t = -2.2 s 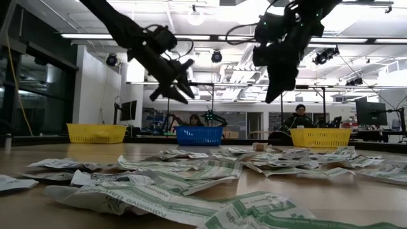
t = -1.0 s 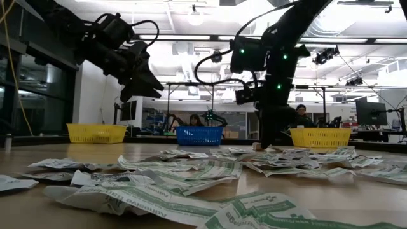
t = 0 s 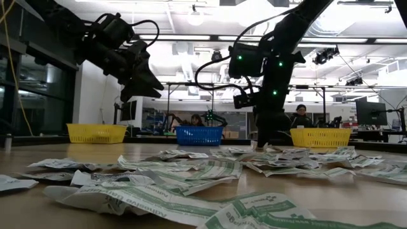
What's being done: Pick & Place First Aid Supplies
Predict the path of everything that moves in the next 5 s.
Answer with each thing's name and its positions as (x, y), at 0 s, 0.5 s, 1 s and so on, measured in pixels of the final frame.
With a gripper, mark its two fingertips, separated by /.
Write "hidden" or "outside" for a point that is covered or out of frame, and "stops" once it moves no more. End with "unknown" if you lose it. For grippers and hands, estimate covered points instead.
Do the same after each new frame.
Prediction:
tan adhesive bandage: (258, 146) (250, 130) (227, 109) (209, 104) (204, 120) hidden hidden hidden hidden hidden hidden
robot's left gripper: (162, 87)/(164, 80) (162, 87)/(164, 79) (162, 87)/(165, 78) (162, 85)/(165, 77) (163, 85)/(166, 76) (163, 84)/(166, 75) (163, 84)/(166, 75) (163, 82)/(166, 72) stops
robot's right gripper: (260, 147)/(260, 146) (251, 123)/(251, 123) (217, 78)/(217, 78) (214, 100)/(214, 100) (208, 117)/(208, 117) (210, 124)/(209, 122) (215, 116)/(217, 112) (245, 110)/(254, 110) (277, 131)/(286, 129) (260, 136)/(272, 135) (267, 146)/(279, 143)

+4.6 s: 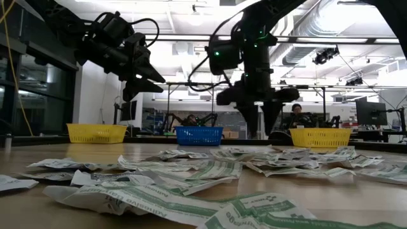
tan adhesive bandage: (280, 149) (282, 149) (284, 149) (281, 146) (258, 133) (231, 118) (209, 117) (203, 124) hidden hidden hidden
robot's right gripper: (259, 136)/(271, 134) (272, 148)/(285, 145) (274, 159)/(287, 156) (277, 161)/(279, 160) (258, 142)/(258, 142) (226, 107)/(226, 107) (200, 111)/(200, 111) (199, 118)/(199, 118) (199, 117)/(205, 119) (223, 97)/(230, 100) (264, 110)/(273, 112)

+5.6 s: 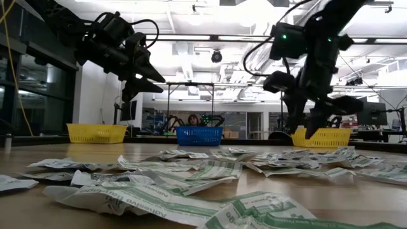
white wipe packet: (294, 153) (294, 153) (294, 153) (294, 153) (293, 153) (263, 121) (229, 75) (216, 48) (212, 43) (212, 45) (199, 59)
robot's left gripper: (163, 82)/(166, 72) (163, 81)/(165, 72) (163, 81)/(165, 72) (163, 81)/(165, 72) (163, 81)/(165, 72) (168, 74)/(170, 64) (178, 44)/(178, 34) (191, 34)/(193, 25) (206, 35)/(209, 26) (210, 32)/(210, 31) (209, 37)/(209, 37)
robot's right gripper: (293, 135)/(306, 139) (299, 149)/(313, 153) (296, 152)/(308, 157) (292, 157)/(300, 160) (296, 157)/(296, 157) (265, 119)/(265, 119) (230, 70)/(230, 70) (218, 43)/(218, 43) (213, 38)/(213, 38) (213, 41)/(213, 41) (217, 39)/(219, 41)

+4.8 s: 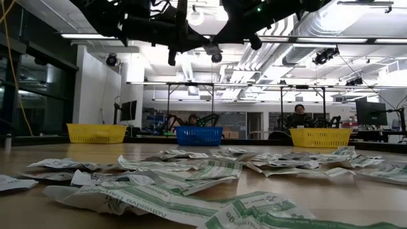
white wipe packet: (212, 48) (180, 75) (146, 99) (116, 115) hidden hidden hidden hidden hidden hidden hidden
robot's left gripper: (210, 34)/(210, 34) (192, 57)/(192, 57) (140, 93)/(140, 93) (112, 107)/(112, 107) (113, 107)/(113, 107) (110, 108)/(116, 106) (130, 96)/(137, 92) (159, 83)/(165, 78) (174, 84)/(180, 78) stops
robot's right gripper: (214, 41)/(214, 41) (229, 44)/(235, 49) (235, 52)/(242, 56) (236, 52)/(243, 57) (236, 52)/(243, 57) (239, 57)/(246, 61) (259, 77)/(265, 80) (286, 112)/(291, 117) (303, 124)/(311, 130) (302, 123)/(316, 130) (303, 136)/(306, 137)

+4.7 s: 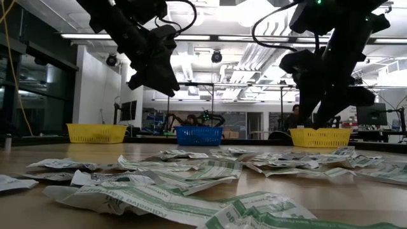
small white sachet: (295, 156) (295, 156) (295, 156) (297, 151) (287, 129) (286, 111) (298, 109) (310, 119) (313, 126) hidden hidden
robot's left gripper: (175, 85)/(179, 79) (172, 86)/(177, 80) (171, 87)/(175, 81) (171, 87)/(175, 81) (171, 87)/(175, 81) (171, 87)/(175, 81) (171, 87)/(175, 81) (170, 88)/(175, 81) (170, 88)/(175, 81) (170, 88)/(175, 81) (158, 90)/(163, 85)
robot's right gripper: (301, 123)/(313, 129) (304, 146)/(305, 145) (301, 160)/(301, 158) (298, 159)/(298, 159) (282, 131)/(282, 132) (275, 109)/(275, 109) (298, 109)/(298, 109) (313, 121)/(313, 121) (310, 127)/(314, 128) (284, 118)/(292, 121) (278, 129)/(286, 132)

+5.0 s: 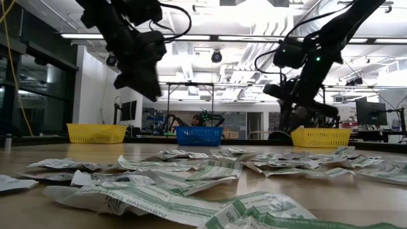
green and white wrapped bandage: (332, 155) (332, 155) (332, 155) (331, 156) (330, 156) (328, 157) (323, 156) (319, 155) (317, 154) (298, 140) (280, 116)
robot's left gripper: (156, 90)/(161, 85) (150, 86)/(154, 81) (148, 86)/(151, 80) (147, 85)/(150, 79) stops
robot's right gripper: (280, 130)/(288, 133) (319, 134)/(329, 135) (335, 135)/(345, 136) (347, 154)/(357, 156) (339, 150)/(349, 153) (342, 155)/(352, 159) (326, 144)/(337, 150) (328, 146)/(335, 150) (331, 148)/(331, 148) (316, 130)/(316, 130) (293, 109)/(293, 109)

